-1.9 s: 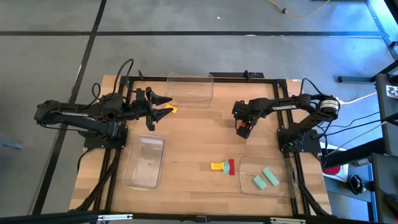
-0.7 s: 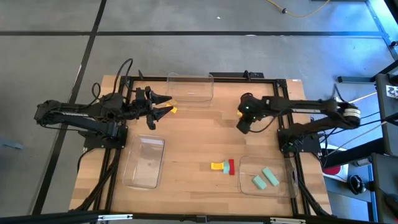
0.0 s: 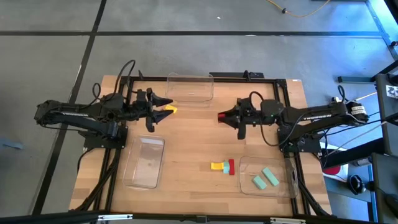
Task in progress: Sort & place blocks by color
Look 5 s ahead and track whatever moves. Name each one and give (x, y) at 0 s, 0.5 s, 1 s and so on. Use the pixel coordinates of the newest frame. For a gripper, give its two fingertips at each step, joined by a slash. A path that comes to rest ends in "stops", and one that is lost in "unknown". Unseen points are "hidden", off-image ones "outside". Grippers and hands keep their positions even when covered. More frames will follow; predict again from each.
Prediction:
small red block: (222, 116) (221, 116) (210, 116) (198, 116) (195, 118) (196, 121) (196, 118) stops
robot's left gripper: (173, 101)/(173, 110) (174, 102)/(175, 111) (197, 117)/(195, 125) (199, 116)/(199, 123) (203, 117)/(202, 124) (203, 123)/(202, 130) (201, 117)/(200, 124) (200, 118)/(199, 123) (200, 119)/(200, 121) stops
robot's right gripper: (218, 118)/(218, 115) (217, 118)/(218, 115) (199, 117)/(199, 113) (194, 118)/(194, 115) (191, 122)/(191, 118) (193, 125)/(193, 122) (192, 117)/(192, 114) (192, 118)/(192, 115) (192, 122)/(192, 119) stops

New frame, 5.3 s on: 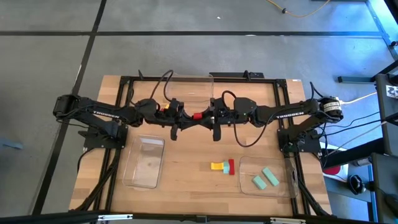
small red block: (198, 116) (200, 109) (201, 93) hidden hidden (201, 96) stops
robot's left gripper: (200, 122)/(200, 122) (195, 118)/(194, 120) (165, 88)/(166, 93) (160, 85)/(162, 90) (161, 85)/(162, 90) (161, 86)/(162, 90) (161, 86)/(162, 91) (162, 87)/(163, 92) (159, 96)/(163, 102) (153, 109)/(161, 115) (158, 108)/(165, 114)
robot's right gripper: (192, 122)/(192, 119) (196, 115)/(196, 113) (194, 92)/(195, 90) (202, 93)/(203, 92) (199, 95)/(205, 91) (205, 100)/(210, 92) (227, 113)/(226, 103) stops

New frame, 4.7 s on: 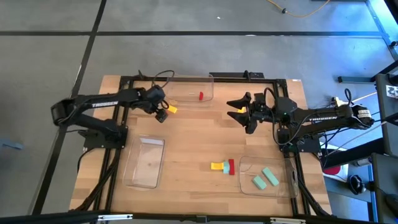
red rectangular block: hidden (160, 114) (160, 114) (160, 114) (160, 114) hidden (159, 108) (165, 104) (171, 101) (178, 95) hidden
robot's left gripper: (156, 108)/(163, 114) (160, 108)/(166, 114) (161, 110)/(166, 116) (159, 112)/(163, 117) (161, 111)/(165, 116) (159, 114)/(162, 117) (158, 110)/(160, 112) (164, 91)/(165, 94) (174, 101)/(174, 103) (181, 94)/(182, 97) (189, 85)/(192, 87)

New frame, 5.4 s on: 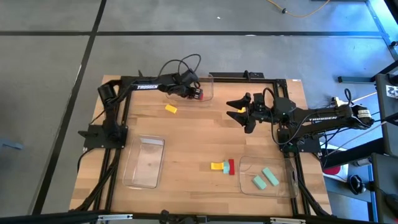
robot's left gripper: (189, 94)/(193, 95) (187, 92)/(194, 94) (187, 82)/(195, 84) (182, 81)/(187, 88) (172, 107)/(172, 117) (171, 102)/(172, 113) stops
robot's right gripper: (227, 112)/(227, 103) (227, 112)/(227, 103) (227, 112)/(227, 103) (227, 112)/(227, 103) (227, 112)/(227, 103) (227, 112)/(226, 103) (227, 140)/(226, 138) (231, 164)/(231, 164) stops

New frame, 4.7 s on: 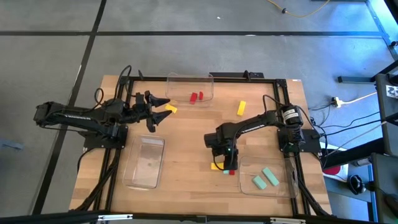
long red block: (231, 167) (231, 167) (226, 156) (209, 139) (205, 135) (204, 134) hidden hidden hidden (228, 144) (222, 136)
robot's right gripper: (233, 164)/(233, 164) (232, 165)/(232, 164) (227, 152)/(227, 152) (211, 136)/(211, 136) (205, 130)/(205, 130) (206, 135)/(205, 132) (208, 137)/(201, 126) (209, 137)/(202, 130) (214, 138)/(211, 135) (232, 147)/(232, 144) (222, 139)/(223, 136)

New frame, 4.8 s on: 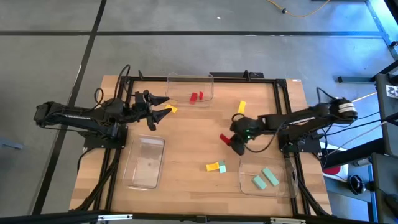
long red block: (226, 140) (217, 129) (215, 127) (215, 127) (214, 127) (212, 126) (200, 124) (189, 122) (184, 118) (184, 114) (183, 109)
robot's left gripper: (169, 99)/(172, 108) (170, 100)/(172, 110) (170, 100)/(172, 110) (170, 100)/(172, 110) (170, 101)/(172, 110) (171, 101)/(172, 111) (174, 104)/(175, 115) (185, 112)/(186, 123) (187, 110)/(187, 121) (187, 110)/(187, 120) (187, 111)/(187, 117)
robot's right gripper: (227, 145)/(228, 142) (215, 134)/(216, 131) (215, 133)/(216, 130) (215, 133)/(216, 130) (215, 133)/(216, 130) (214, 132)/(214, 129) (208, 128)/(209, 125) (188, 125)/(188, 121) (185, 125)/(185, 121) (183, 115)/(184, 111) (183, 114)/(183, 110)

